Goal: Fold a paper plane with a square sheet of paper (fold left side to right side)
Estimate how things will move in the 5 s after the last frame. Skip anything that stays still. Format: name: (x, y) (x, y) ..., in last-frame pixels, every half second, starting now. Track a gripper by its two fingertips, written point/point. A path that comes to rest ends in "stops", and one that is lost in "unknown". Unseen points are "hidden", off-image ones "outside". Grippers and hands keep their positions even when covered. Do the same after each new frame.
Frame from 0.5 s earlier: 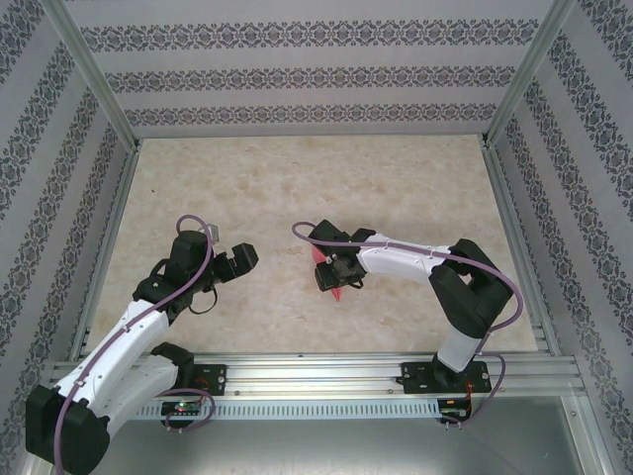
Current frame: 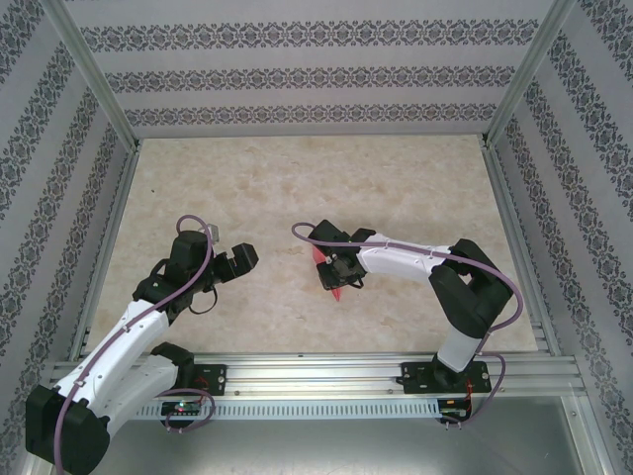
red paper plane: (329, 267) (330, 262) (331, 257) (331, 237) (331, 231) stops
robot's left gripper: (225, 268)/(253, 255) (225, 268)/(253, 255) (225, 268)/(253, 255) (225, 267)/(252, 255) (224, 267)/(252, 255) (224, 268)/(252, 255) (224, 269)/(252, 257) (203, 246)/(234, 232) (161, 236)/(200, 224) (157, 243)/(194, 234) (171, 230)/(206, 226)
robot's right gripper: (328, 283)/(337, 280) (329, 282)/(337, 280) (332, 277)/(333, 277) (332, 244)/(332, 244) (334, 248)/(335, 248) (333, 248)/(336, 247) (329, 245)/(339, 244) (357, 214)/(387, 211) (435, 220)/(472, 232) (438, 224)/(473, 234) (427, 210)/(462, 214)

